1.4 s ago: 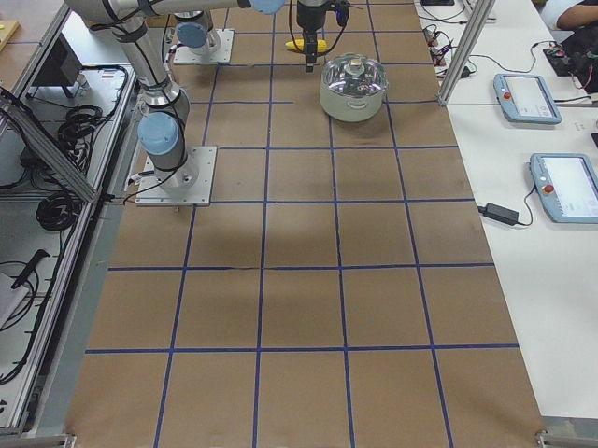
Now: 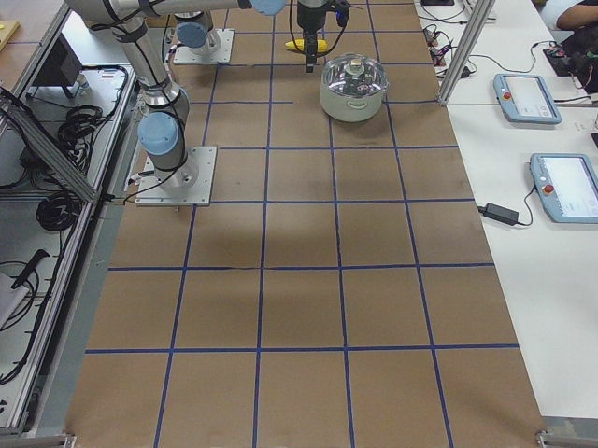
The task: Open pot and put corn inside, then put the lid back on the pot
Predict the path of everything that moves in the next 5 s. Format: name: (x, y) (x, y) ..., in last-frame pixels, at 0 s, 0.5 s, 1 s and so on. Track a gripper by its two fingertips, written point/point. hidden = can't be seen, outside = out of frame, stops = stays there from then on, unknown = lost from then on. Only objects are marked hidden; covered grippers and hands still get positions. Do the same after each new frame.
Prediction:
robot's right gripper: (308, 54)/(309, 72) (316, 55)/(319, 72) (328, 52)/(334, 69) (335, 50)/(342, 65) (340, 53)/(346, 68) (342, 55)/(349, 69) (345, 58)/(352, 72) (346, 59)/(353, 72) (347, 63)/(351, 72) (348, 63)/(353, 72) (351, 55)/(359, 70)

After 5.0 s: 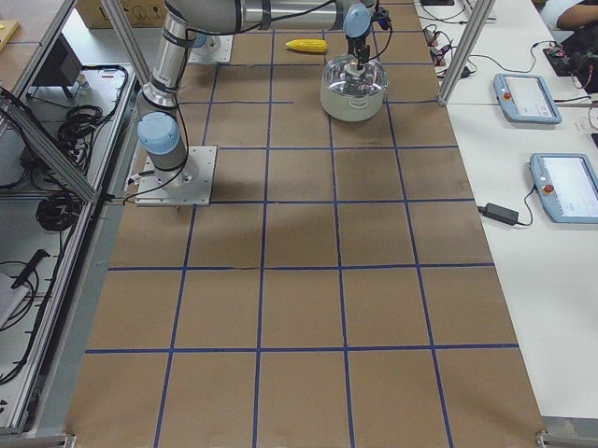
glass pot lid: (355, 75) (355, 75) (355, 75) (357, 75) (362, 70) (363, 63) (361, 58) (363, 64) (377, 75) (384, 80) (385, 81)
robot's left gripper: outside outside outside outside outside outside outside/(325, 7) (322, 25)/(321, 37) (319, 41)/(317, 53) (318, 44)/(317, 52) (324, 37)/(324, 43)
robot's right gripper: (351, 55)/(359, 70) (352, 58)/(361, 72) (353, 60)/(361, 72) (355, 64)/(360, 72) (362, 59)/(367, 66) (365, 42)/(371, 51) (361, 40)/(367, 50) (365, 47)/(370, 58) (379, 58)/(384, 69) (384, 61)/(388, 72) (385, 63)/(389, 75)

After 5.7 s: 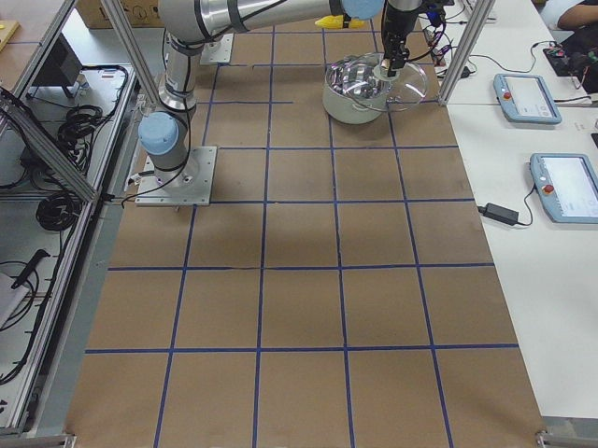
glass pot lid: (386, 83) (387, 85) (386, 85) (385, 82) (384, 80) (380, 77) (375, 75) (370, 73) (366, 72) (362, 72) (361, 73)
yellow corn cob: (339, 21) (354, 40) (359, 55) (358, 69) (356, 83) stops
robot's left gripper: (349, 23)/(349, 27) (364, 39)/(365, 43) (372, 57)/(373, 61) (373, 67)/(374, 73) (372, 56)/(374, 70) (361, 16)/(363, 28) outside/(330, 0) outside stops
robot's right gripper: (387, 65)/(391, 76) (387, 66)/(391, 77) (389, 69)/(393, 81) (388, 69)/(393, 80) (385, 64)/(390, 75) (386, 63)/(390, 72) (381, 61)/(385, 69) (370, 58)/(373, 67) (367, 58)/(370, 66) stops

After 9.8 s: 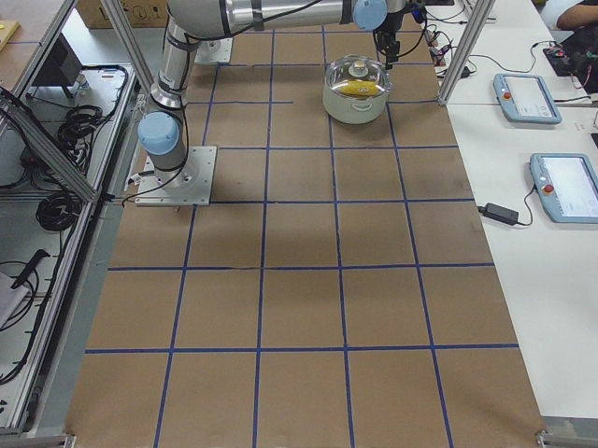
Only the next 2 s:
robot's right gripper: (380, 52)/(387, 69) (355, 47)/(362, 66) (315, 50)/(319, 70) (307, 55)/(311, 74) (308, 56)/(312, 74)

